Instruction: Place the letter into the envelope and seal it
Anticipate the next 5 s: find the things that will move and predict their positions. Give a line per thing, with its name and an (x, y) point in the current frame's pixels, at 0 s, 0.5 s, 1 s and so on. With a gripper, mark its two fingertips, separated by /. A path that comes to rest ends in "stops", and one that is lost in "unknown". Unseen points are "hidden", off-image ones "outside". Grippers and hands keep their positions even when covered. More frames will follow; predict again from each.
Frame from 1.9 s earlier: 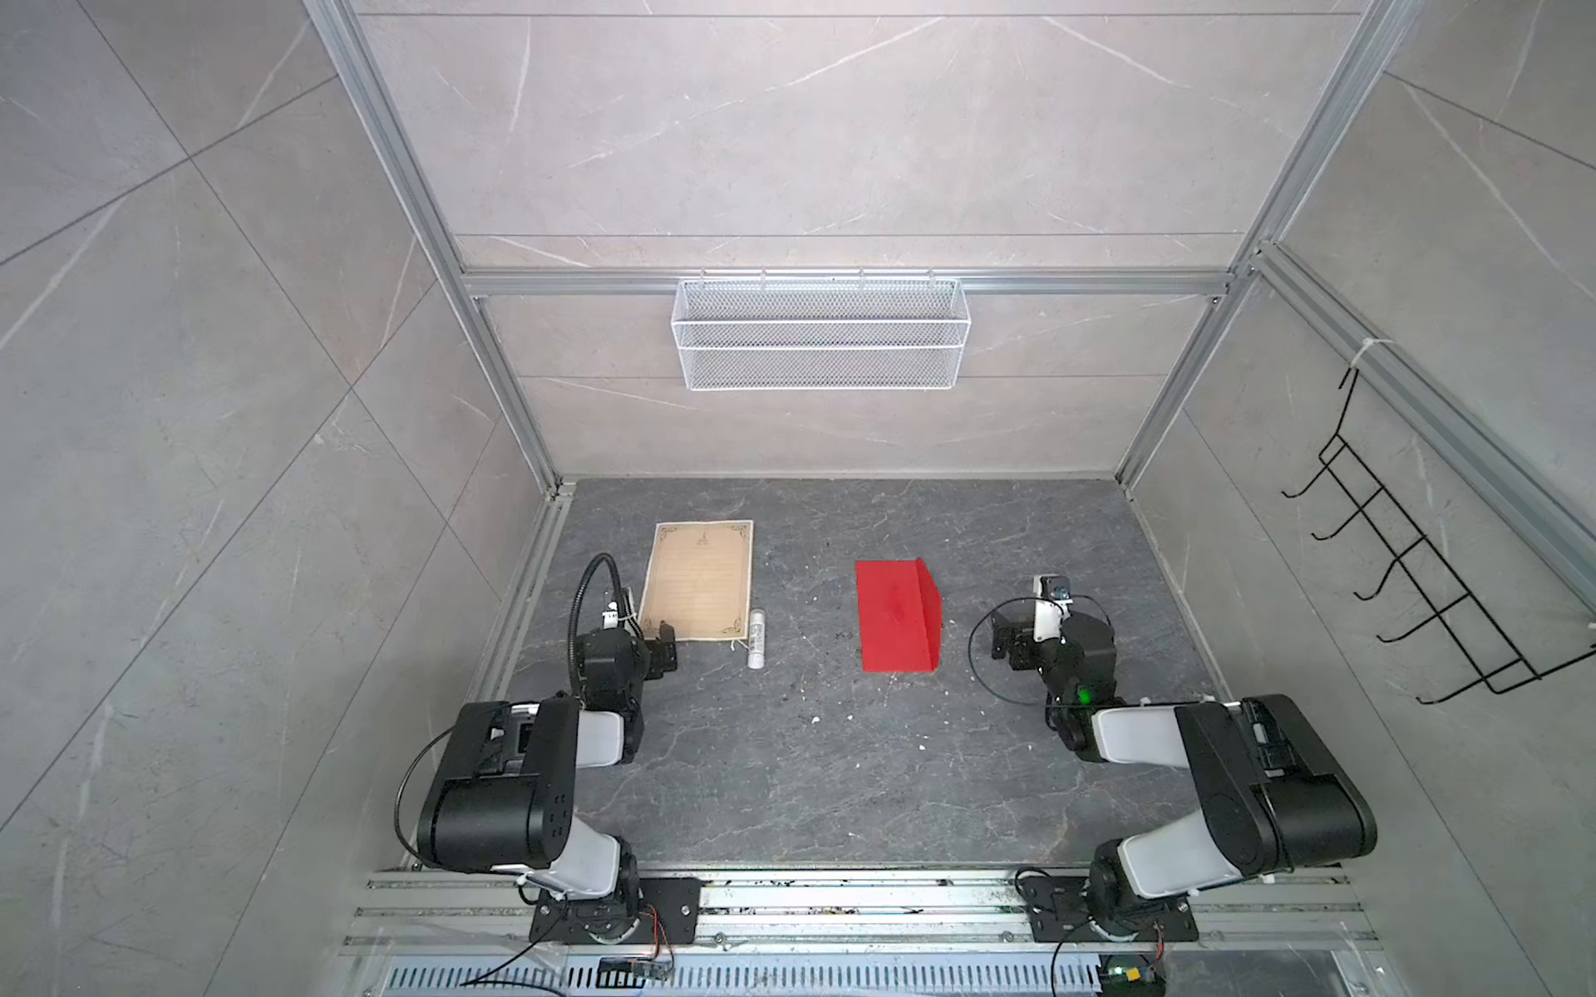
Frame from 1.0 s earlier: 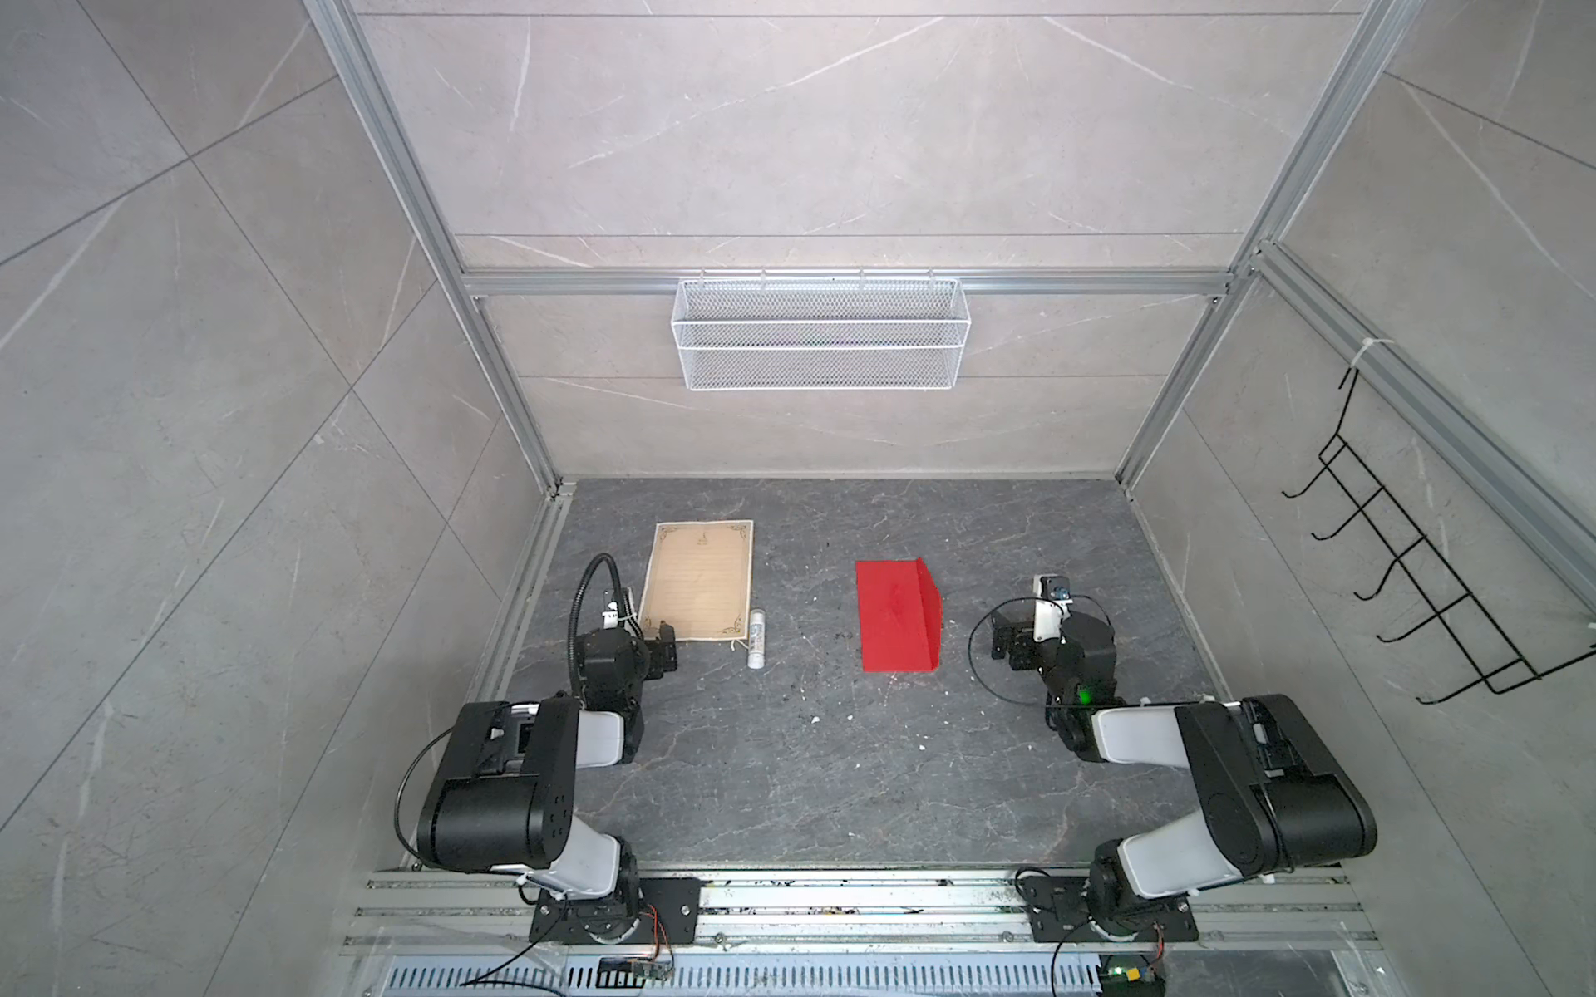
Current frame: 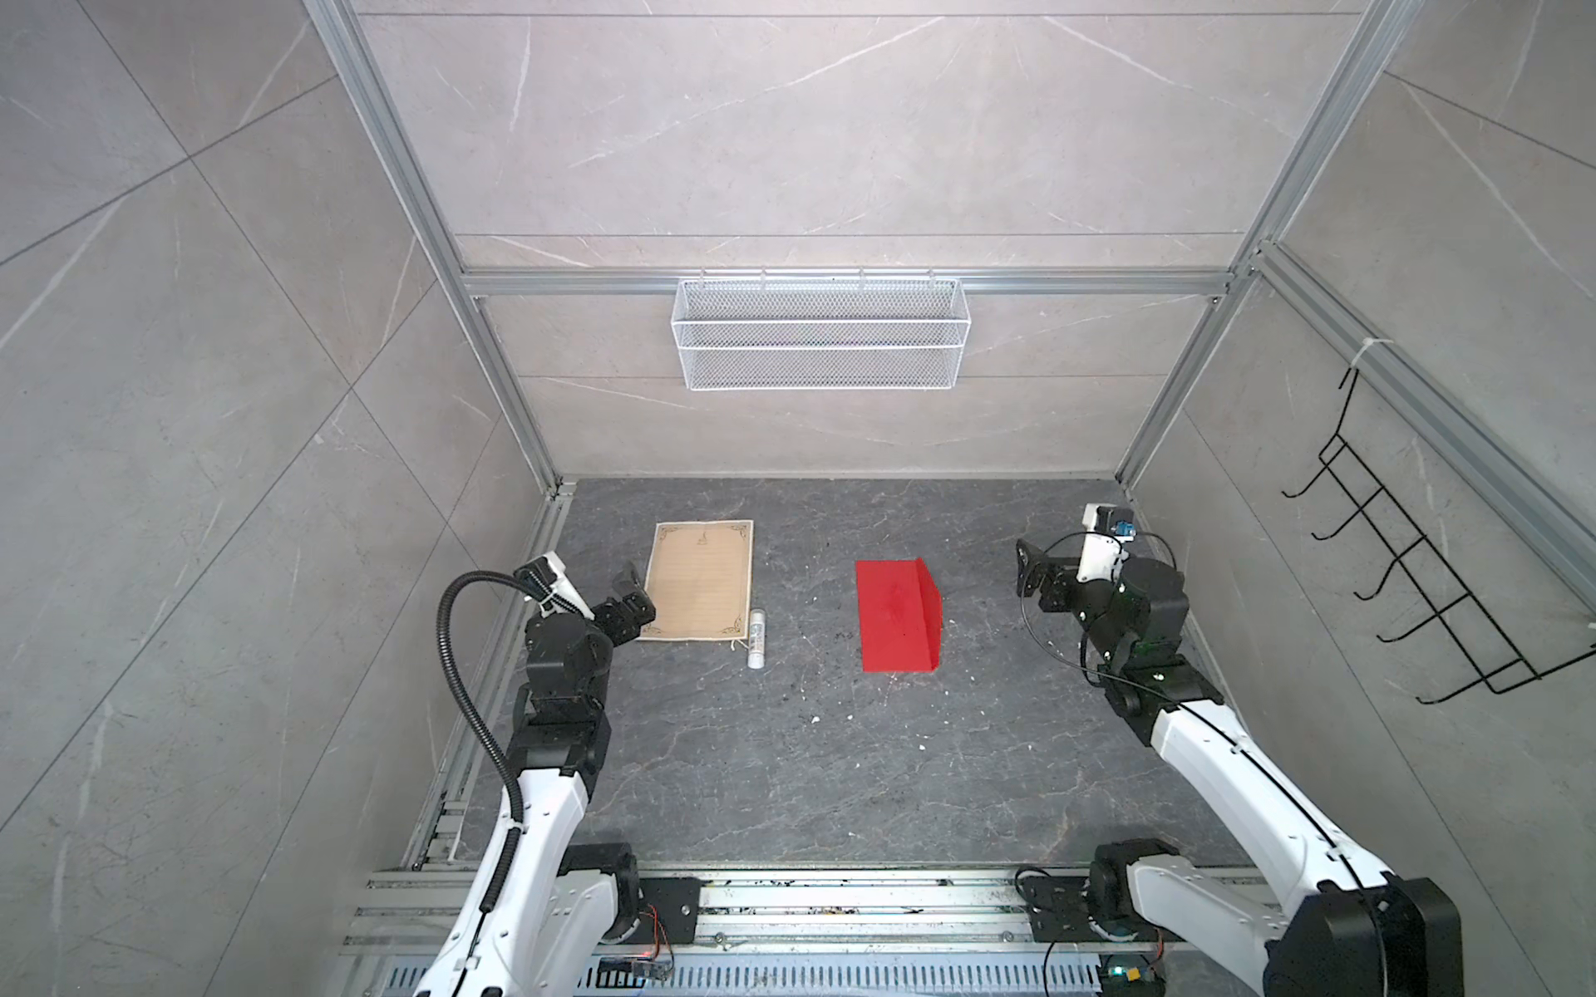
cream paper letter: (698, 581) (698, 581) (698, 581) (698, 581) (698, 581) (699, 580) (702, 574) (688, 551) (685, 518) (732, 518) (779, 518)
robot's left gripper: (572, 595)/(631, 567) (645, 672)/(668, 625) (662, 674)/(680, 625) (623, 647)/(649, 606) (626, 654)/(646, 616) (637, 638)/(651, 608) (648, 624)/(651, 616) (640, 584)/(641, 583) (657, 494)/(657, 494) (742, 488)/(742, 487) (780, 511)/(781, 511)
robot's right gripper: (1019, 543)/(1082, 543) (994, 564)/(1044, 562) (982, 569)/(1025, 564) (982, 580)/(1024, 569) (978, 588)/(1019, 573) (977, 590)/(1017, 573) (974, 591)/(1013, 574) (974, 588)/(1012, 572) (927, 582)/(969, 548) (844, 579)/(885, 541) (792, 573)/(830, 546)

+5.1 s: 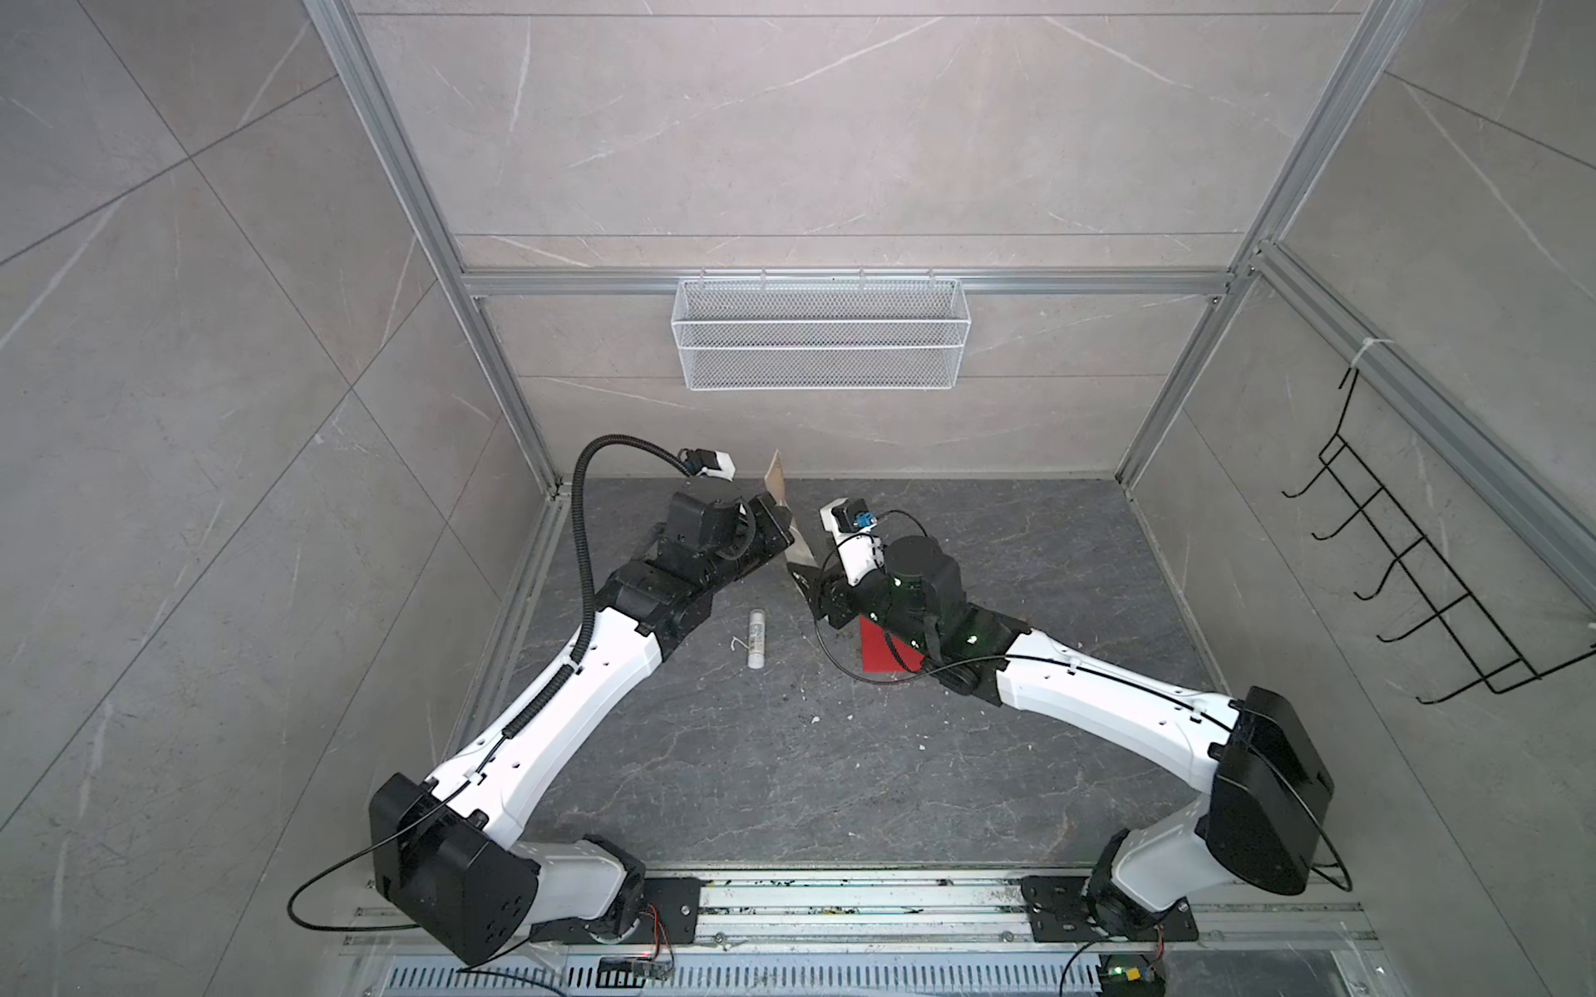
cream paper letter: (788, 518) (794, 524) (813, 529) (890, 531) (870, 581) (865, 586) (867, 586) (863, 595) (856, 618) (849, 641) (849, 655)
robot's left gripper: (785, 514)/(786, 513) (791, 510)/(792, 509) (755, 538)/(802, 520) (765, 552)/(820, 573) (800, 563)/(842, 605) (800, 558)/(837, 599) (823, 563)/(841, 594) (831, 575)/(835, 583) (824, 583)/(825, 584) (824, 625)/(824, 626) (834, 637)/(835, 639)
robot's right gripper: (790, 565)/(826, 542) (809, 544)/(811, 543) (842, 528)/(843, 528) (903, 529)/(904, 529) (900, 583)/(901, 582) (900, 592)/(901, 591) (889, 588)/(889, 587) (887, 582)/(888, 581) (897, 603)/(913, 568) (911, 633)/(925, 556) (873, 652)/(875, 583)

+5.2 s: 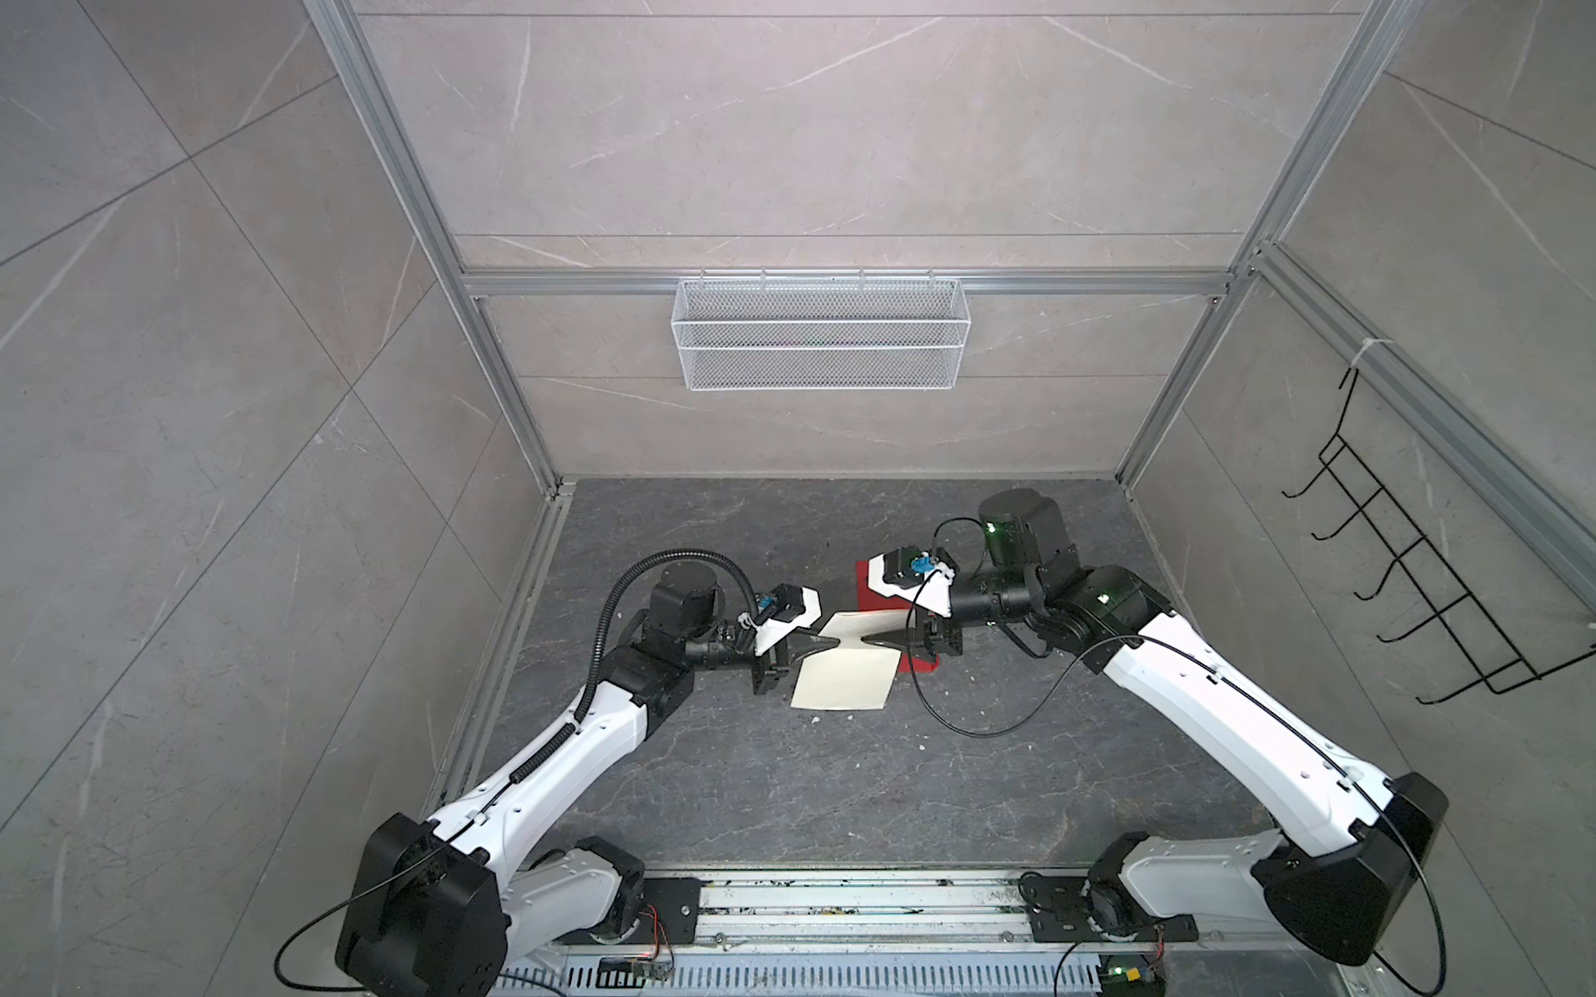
cream paper letter: (850, 661) (850, 659) (854, 650) (857, 637) (859, 628) (861, 629) (863, 644) (863, 656) stops
robot's right gripper: (864, 638)/(866, 583) (862, 624)/(863, 612) (867, 615)/(867, 614) (876, 604)/(876, 603) (875, 610)/(877, 598) (896, 653)/(896, 601) (860, 631)/(861, 585) (839, 627)/(838, 597) (830, 626)/(829, 615) (830, 631)/(830, 626) (830, 629)/(830, 628)

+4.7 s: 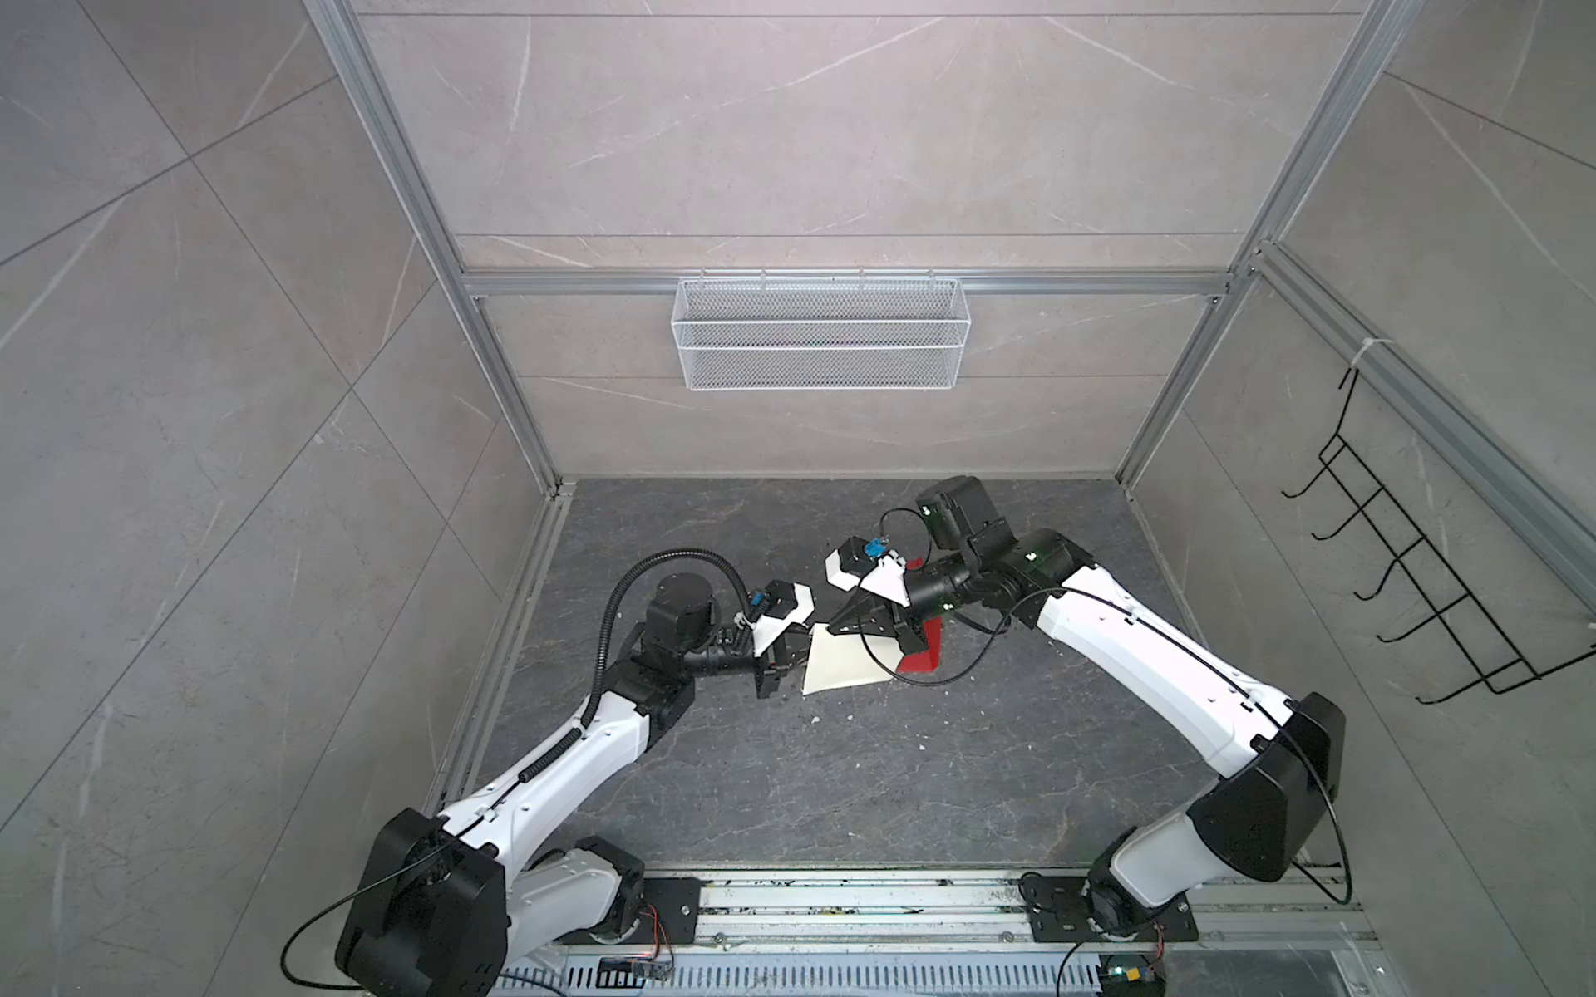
cream paper letter: (855, 651) (865, 661) (862, 661) (859, 661) (859, 660) (860, 659) (858, 651) (845, 643) (837, 637) (822, 612) (811, 587)
robot's left gripper: (838, 642)/(838, 643) (820, 631)/(828, 663) (815, 635)/(824, 671) (826, 644)/(829, 662) (829, 651)/(829, 653) (829, 647)/(829, 648) (824, 641)/(825, 643) (814, 631)/(815, 632) (799, 625)/(800, 626) (784, 613)/(784, 614) (778, 588)/(779, 589)
robot's right gripper: (830, 630)/(830, 629) (838, 630)/(838, 628) (842, 638)/(841, 637) (838, 643)/(838, 642) (836, 646)/(836, 644) (839, 641)/(839, 639) (851, 635)/(850, 630) (870, 633)/(870, 629) (884, 625)/(884, 622) (906, 614)/(911, 596) (916, 577)/(964, 539)

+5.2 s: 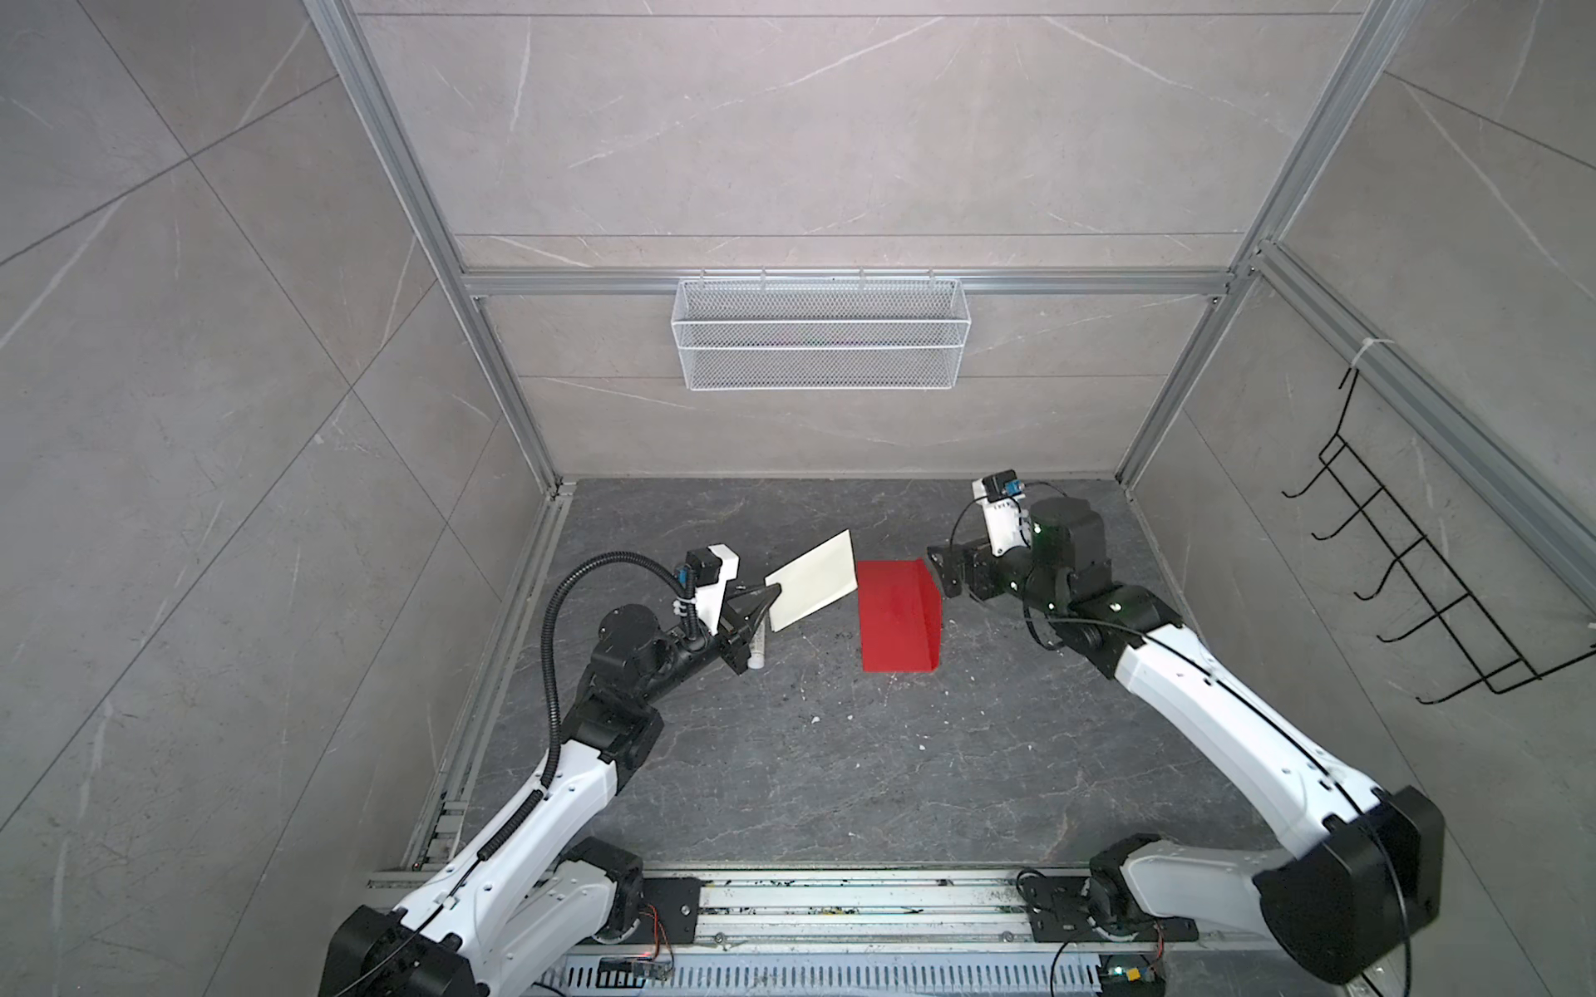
cream paper letter: (810, 581) (811, 580) (813, 583) (809, 581) (800, 569) (797, 552) (802, 542) (807, 533) (809, 527) (815, 531) (841, 535)
red envelope: (898, 616) (898, 616) (898, 616) (896, 619) (889, 633) (883, 648) stops
robot's left gripper: (777, 586)/(778, 587) (777, 586)/(778, 587) (778, 588)/(780, 589) (778, 588)/(779, 589) (767, 578)/(768, 579) (767, 565)/(768, 565) (765, 552)/(766, 552) (780, 548)/(780, 548) (781, 545)/(781, 545) (787, 550)/(787, 549) (799, 569)/(811, 553)
robot's right gripper: (930, 550)/(988, 533) (936, 575)/(979, 576) (930, 582)/(953, 584) (931, 595)/(935, 596) (917, 613)/(918, 613) (904, 606)/(932, 613) (901, 529)/(918, 546) (852, 528)/(865, 554) (836, 525)/(844, 547) (830, 529)/(830, 532) (860, 521)/(860, 522)

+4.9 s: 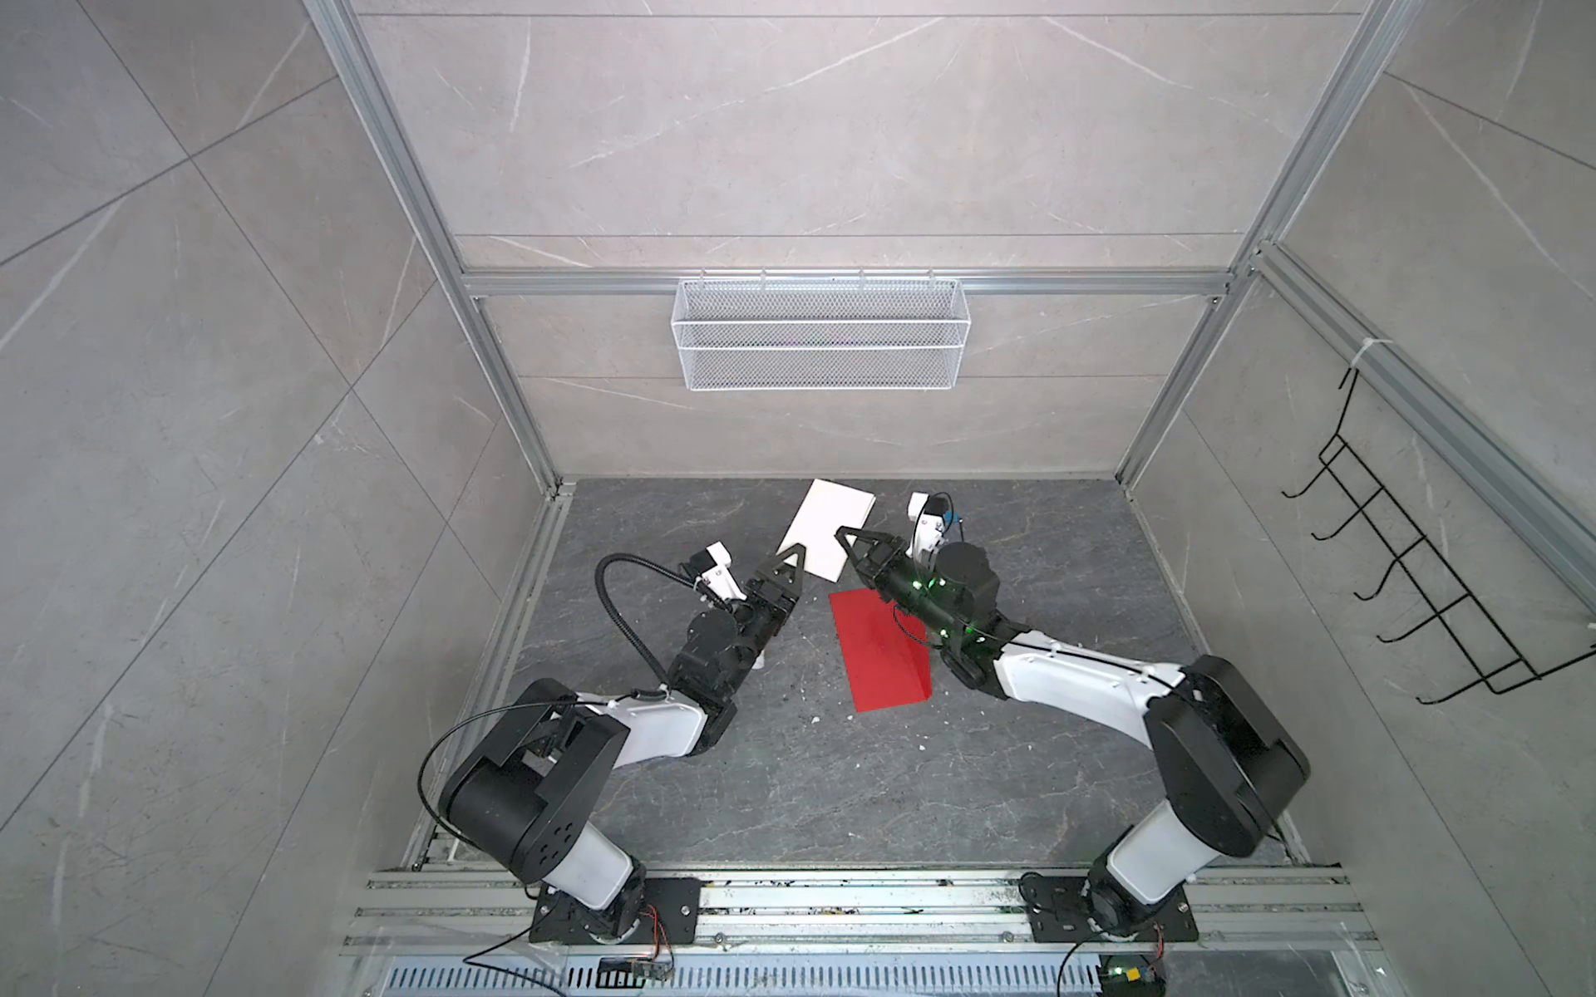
cream paper letter: (825, 531) (902, 550) (940, 581) (938, 602) (940, 607) (940, 612) (936, 621) (932, 630) stops
robot's left gripper: (795, 563)/(802, 547) (814, 602)/(843, 589) (843, 650)/(871, 643) (849, 660)/(867, 655) (852, 664)/(861, 661) (852, 669)/(860, 667) (854, 669)/(861, 667) (857, 666)/(863, 664) (858, 665)/(864, 663) (857, 663)/(868, 659) (834, 643)/(864, 637)
robot's right gripper: (840, 530)/(841, 530) (935, 533)/(935, 534) (942, 581)/(943, 581) (936, 601)/(937, 601) (937, 604)/(938, 604) (937, 612)/(938, 612) (938, 621)/(938, 621) (934, 634)/(934, 634) stops

